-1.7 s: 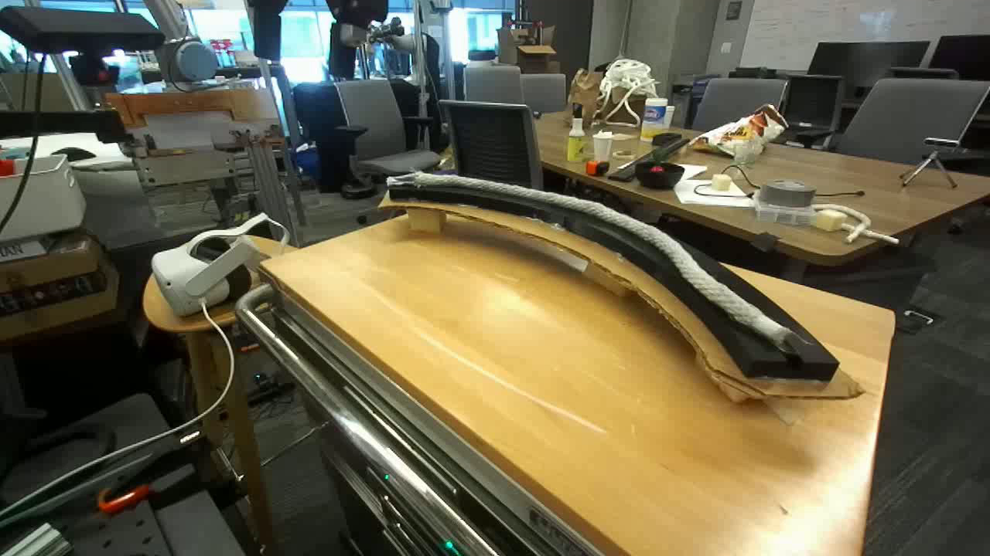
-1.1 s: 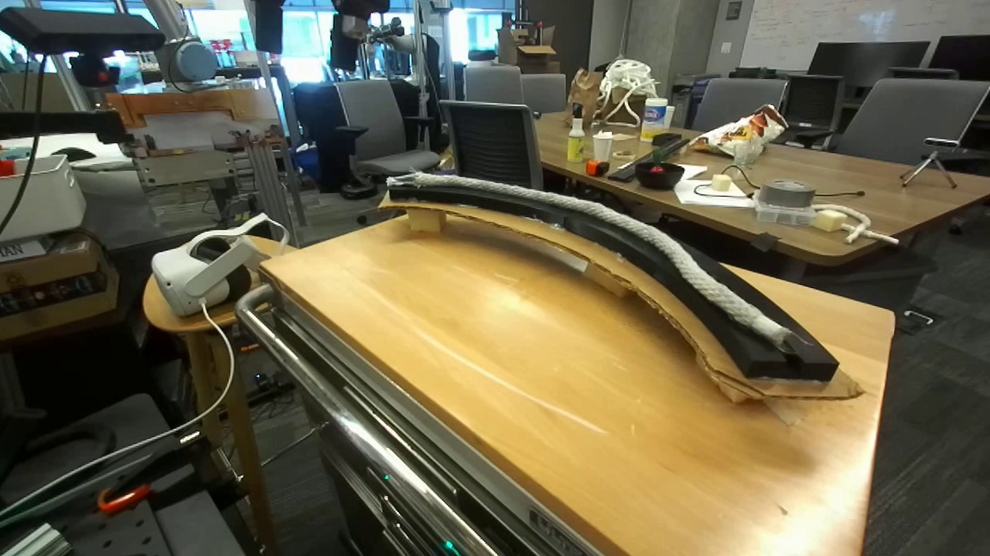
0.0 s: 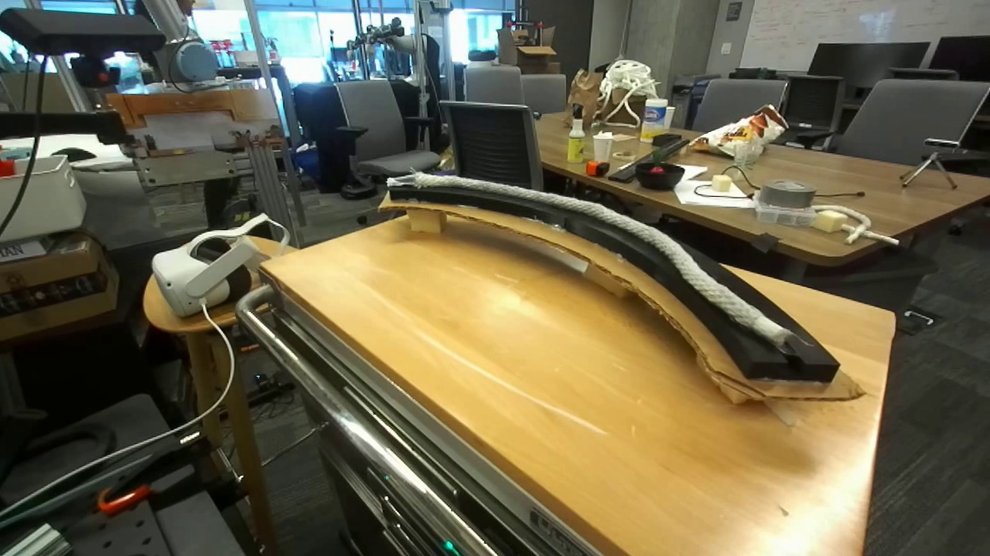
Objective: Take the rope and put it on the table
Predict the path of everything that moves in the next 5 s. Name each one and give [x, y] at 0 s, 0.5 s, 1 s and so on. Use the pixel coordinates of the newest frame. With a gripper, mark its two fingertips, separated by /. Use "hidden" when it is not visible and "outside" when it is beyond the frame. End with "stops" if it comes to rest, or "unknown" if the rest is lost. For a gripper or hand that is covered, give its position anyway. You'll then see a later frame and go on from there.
gripper: outside outside outside outside outside outside/[271, 6] [412, 71]/[362, 82] [415, 72]/[366, 85] [438, 130]/[394, 142] [453, 152]/[411, 164] [453, 172]/[417, 182]

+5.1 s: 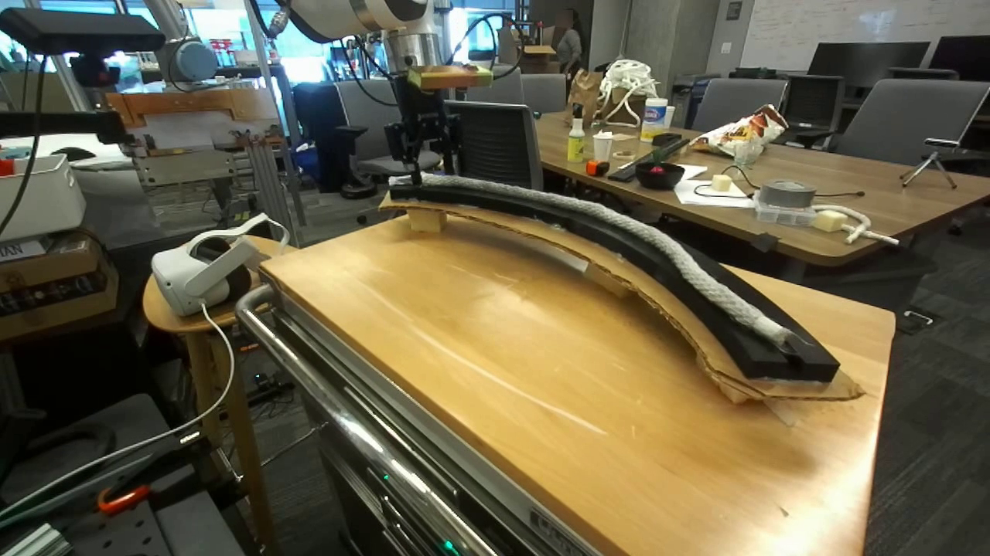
white rope: [616, 218] [619, 219] [608, 226] [596, 233] [589, 238] stops
gripper: [450, 176]/[420, 184] [434, 181]/[426, 183] [425, 173]/[421, 173] [381, 165]/[377, 165] [366, 209]/[361, 208] [385, 217]/[357, 214] [408, 143]/[342, 144] [392, 144]/[326, 143] [383, 142]/[327, 141] [421, 154]/[364, 159] [545, 176]/[467, 184]

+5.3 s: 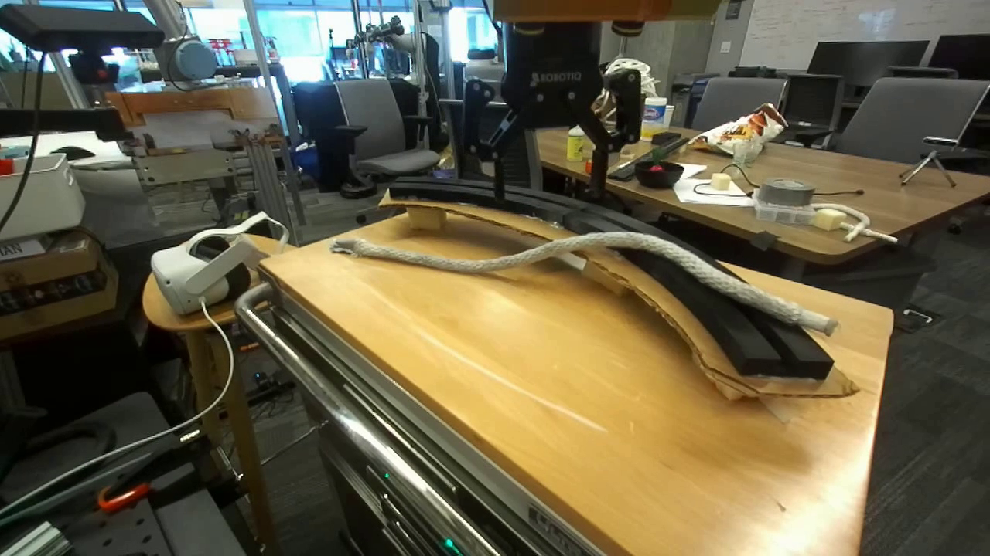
white rope: [596, 241] [596, 241] [596, 241] [596, 241] [596, 241] [596, 241] [596, 241] [594, 242] [592, 242] [570, 247] [523, 260]
gripper: [594, 196]/[504, 204] [591, 200]/[504, 211] [701, 201]/[605, 222] [750, 208]/[656, 238] [811, 236]/[713, 261] [766, 268]/[704, 277] [756, 284]/[708, 287] [730, 300]/[720, 301] [739, 297]/[729, 297] [665, 253]/[654, 252] [555, 334]/[545, 332]

